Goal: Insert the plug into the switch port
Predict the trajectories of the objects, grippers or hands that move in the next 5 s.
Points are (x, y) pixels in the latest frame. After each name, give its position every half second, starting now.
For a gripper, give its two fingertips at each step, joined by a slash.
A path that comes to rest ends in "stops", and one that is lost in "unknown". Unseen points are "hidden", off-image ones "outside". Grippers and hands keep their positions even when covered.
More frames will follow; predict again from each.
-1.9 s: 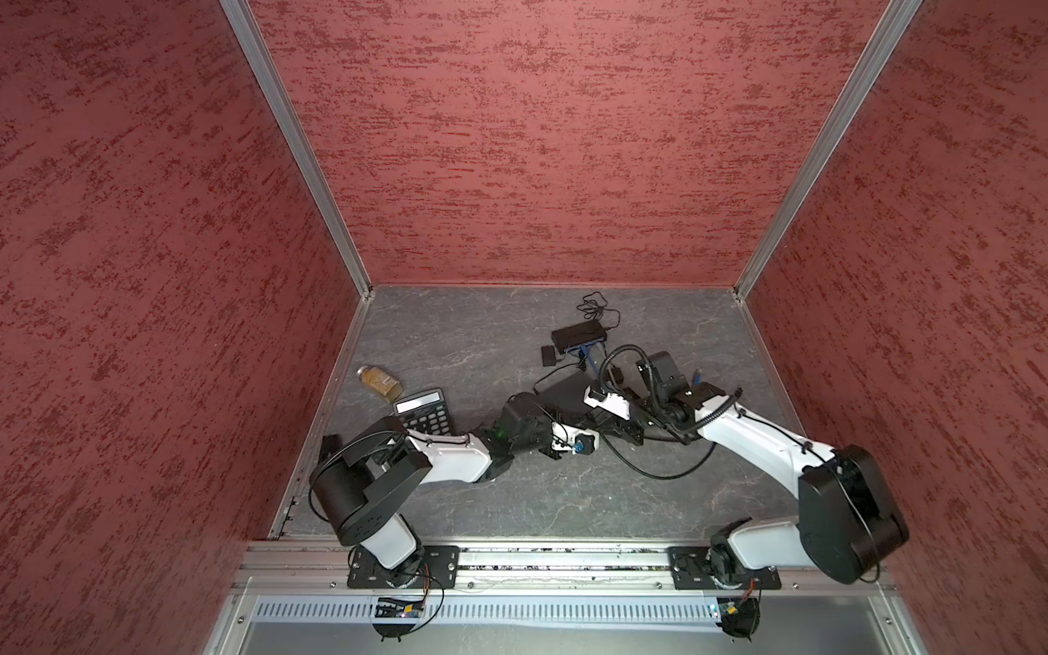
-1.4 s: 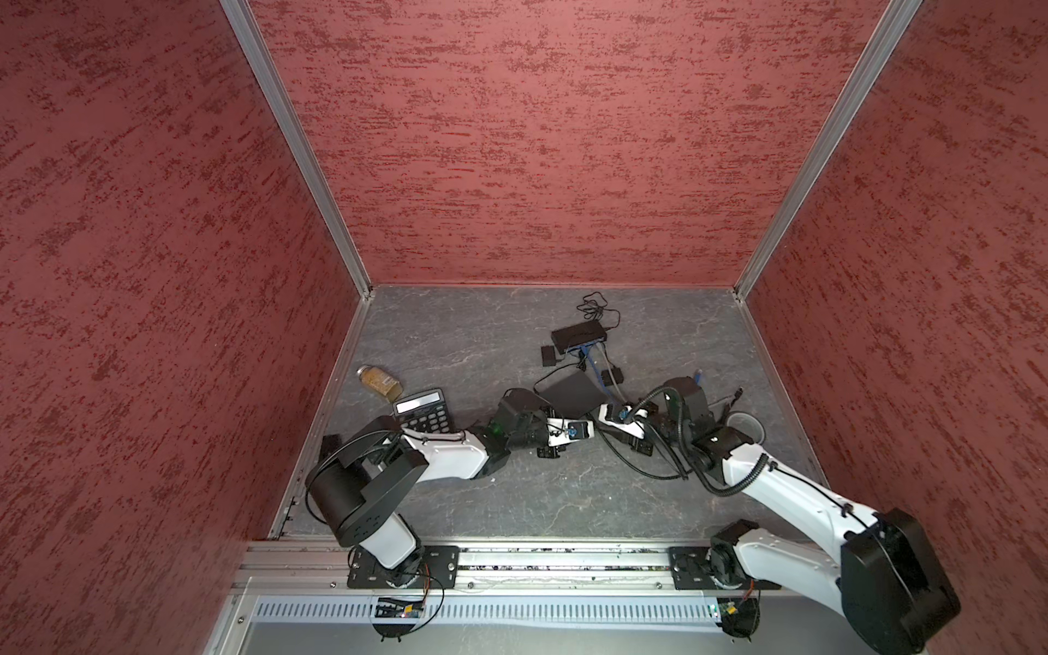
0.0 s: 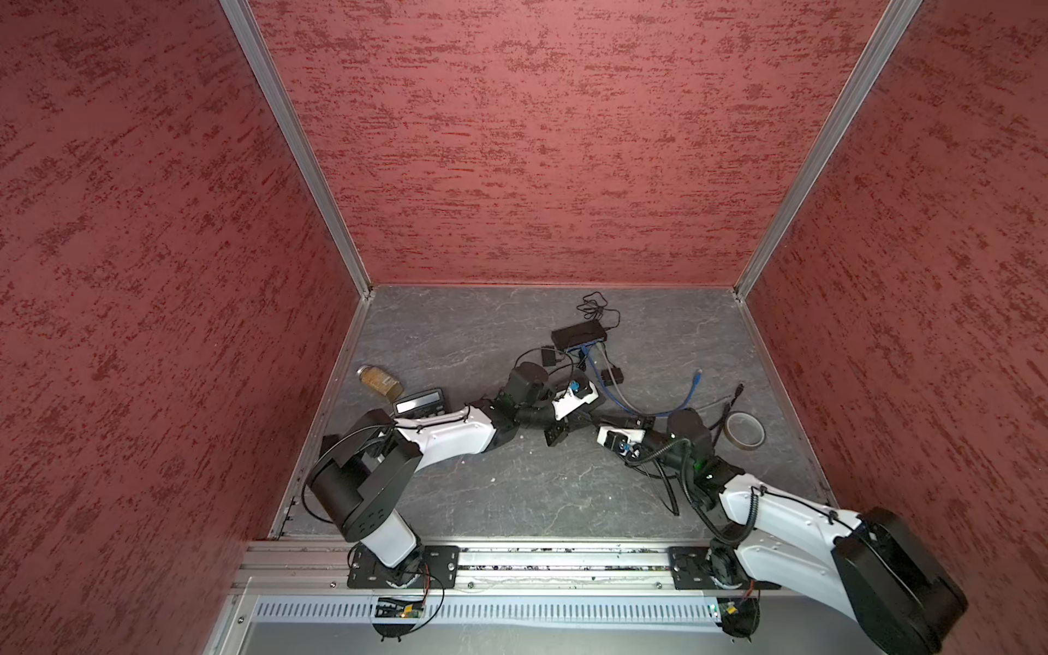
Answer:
robot's left gripper: (589, 418)/(590, 422) (587, 415)/(589, 419) (587, 419)/(589, 422) (586, 417)/(588, 421) (585, 414)/(588, 420) (551, 385)/(565, 402) (537, 370)/(554, 385) (542, 373)/(556, 381) (553, 385)/(565, 390) stops
robot's right gripper: (597, 430)/(600, 418) (597, 431)/(601, 419) (593, 425)/(596, 415) (591, 422)/(593, 415) (591, 421)/(592, 416) (590, 408)/(592, 404) (588, 411)/(591, 408) (587, 437)/(591, 435) (585, 445)/(588, 443) (582, 440)/(586, 438) (578, 434)/(582, 432)

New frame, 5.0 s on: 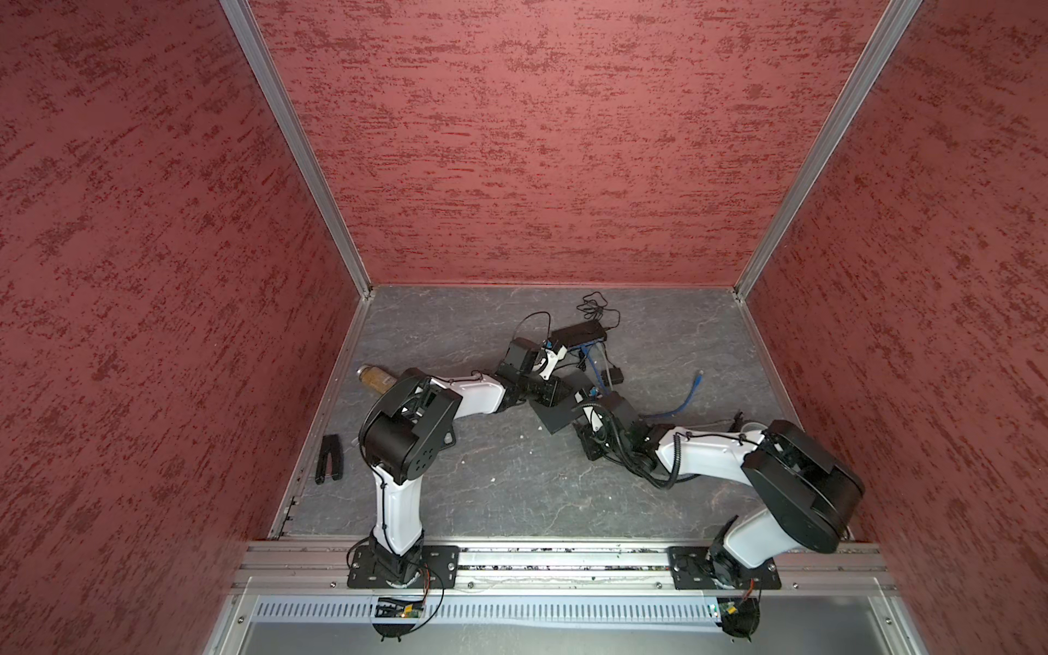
robot's left gripper: (561, 386)/(571, 391) (559, 381)/(569, 387) (559, 381)/(568, 386) (558, 380)/(567, 385) (558, 379)/(567, 384) (558, 378)/(566, 383) (559, 379)/(567, 384) (559, 375)/(567, 380) (562, 373)/(570, 378) (583, 385)/(590, 391) (584, 392)/(590, 397)
robot's right gripper: (578, 434)/(582, 432) (578, 434)/(581, 432) (577, 434)/(581, 432) (576, 430)/(580, 429) (578, 428)/(582, 427) (576, 429)/(579, 427) (578, 425)/(581, 423) (574, 422)/(577, 420) (574, 421)/(577, 419) (567, 408)/(571, 406) (570, 411)/(577, 407)

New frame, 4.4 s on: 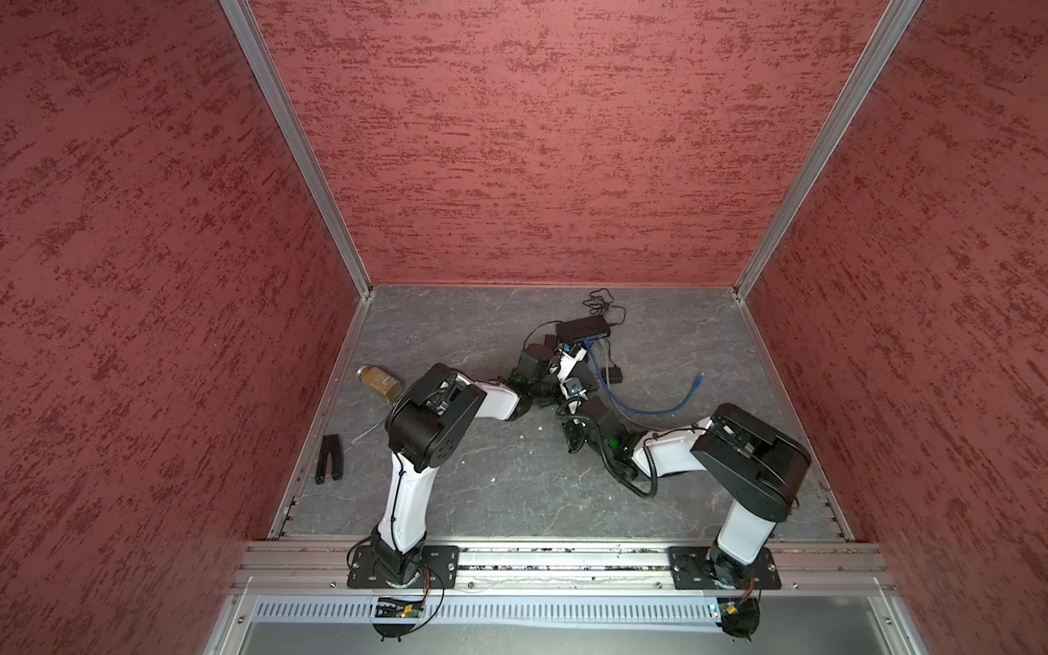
robot's left gripper: (583, 384)/(590, 389) (585, 392)/(591, 397) (579, 389)/(586, 394) (564, 366)/(573, 370) (556, 366)/(564, 369) (555, 368)/(563, 371) (556, 368)/(564, 371) (556, 368)/(564, 371) (550, 364)/(558, 367) (542, 365)/(552, 366) (551, 373)/(560, 374)

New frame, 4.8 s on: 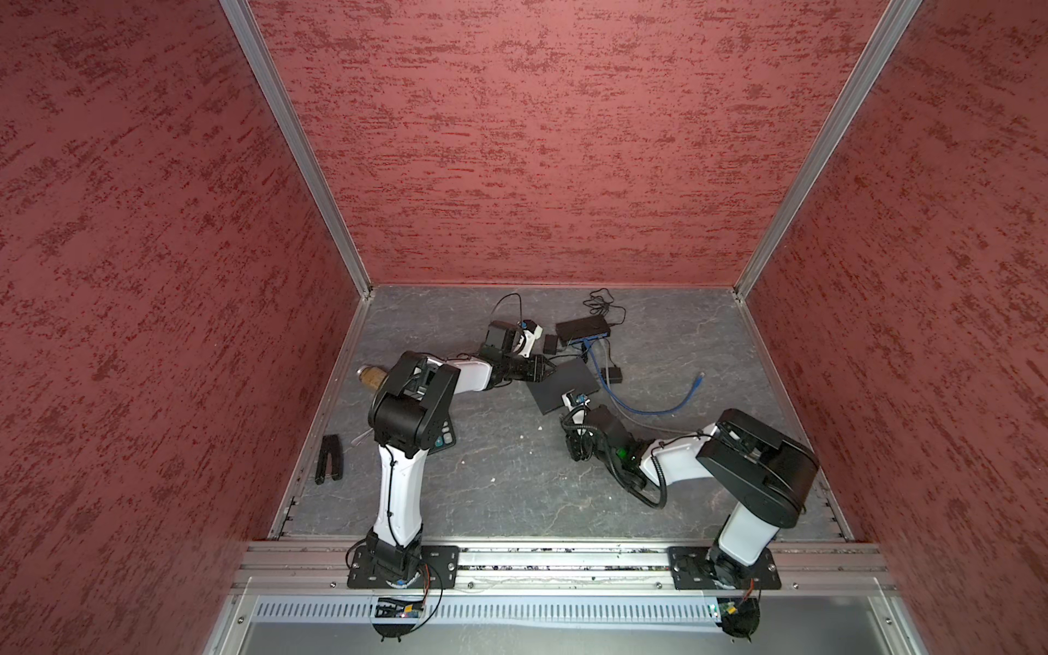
flat dark grey network switch: (563, 383) (564, 386) (566, 388) (567, 390) (568, 391) (570, 393) (570, 393) (570, 392) (570, 390) (573, 396) (576, 403)
robot's left gripper: (545, 368)/(555, 369) (552, 373)/(562, 374) (553, 373)/(562, 374) (555, 374)/(565, 375) (558, 375)/(567, 377) (560, 376)/(570, 379) (563, 377)/(572, 379) (565, 375)/(573, 378) (566, 374)/(574, 376) (568, 381)/(578, 384) (563, 384)/(587, 391)
robot's right gripper: (564, 423)/(568, 421) (577, 425)/(581, 422) (574, 421)/(578, 419) (572, 421)/(576, 419) (574, 421)/(578, 419) (576, 422)/(580, 420) (575, 420)/(579, 418) (575, 417)/(579, 415) (575, 413)/(582, 411) (568, 418)/(601, 403) (576, 411)/(610, 397)

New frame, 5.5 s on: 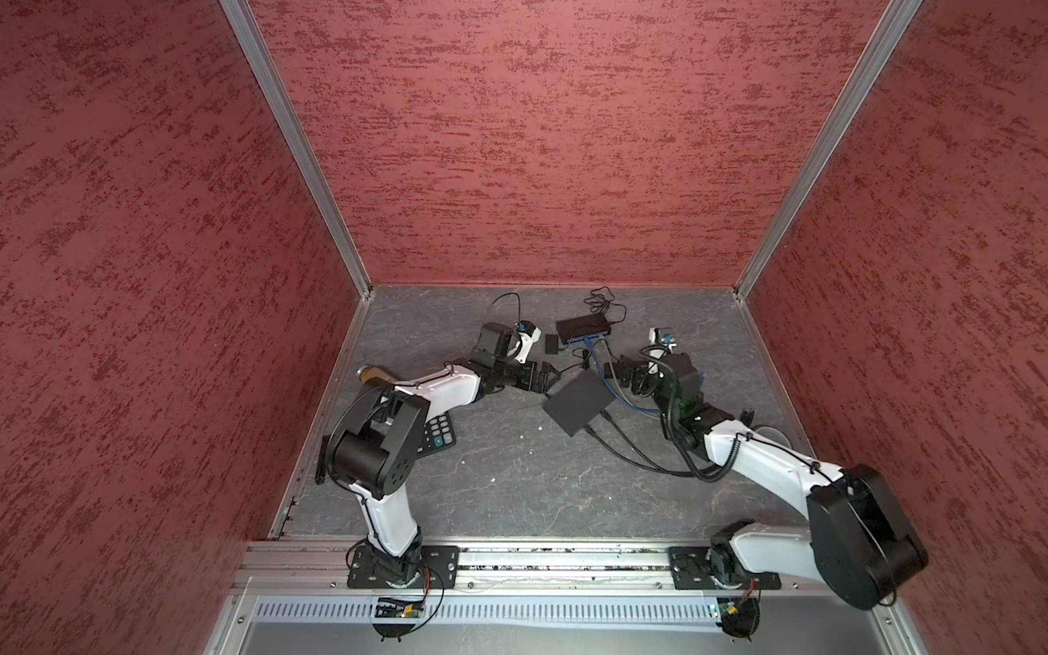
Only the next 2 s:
robot's left gripper: (531, 368)/(558, 376) (464, 360)/(495, 360) (422, 357)/(457, 356) (419, 359)/(452, 358) (421, 372)/(455, 374)
robot's right gripper: (623, 357)/(663, 355) (662, 354)/(702, 354) (677, 377)/(715, 378) (684, 368)/(723, 371) (685, 364)/(724, 368)

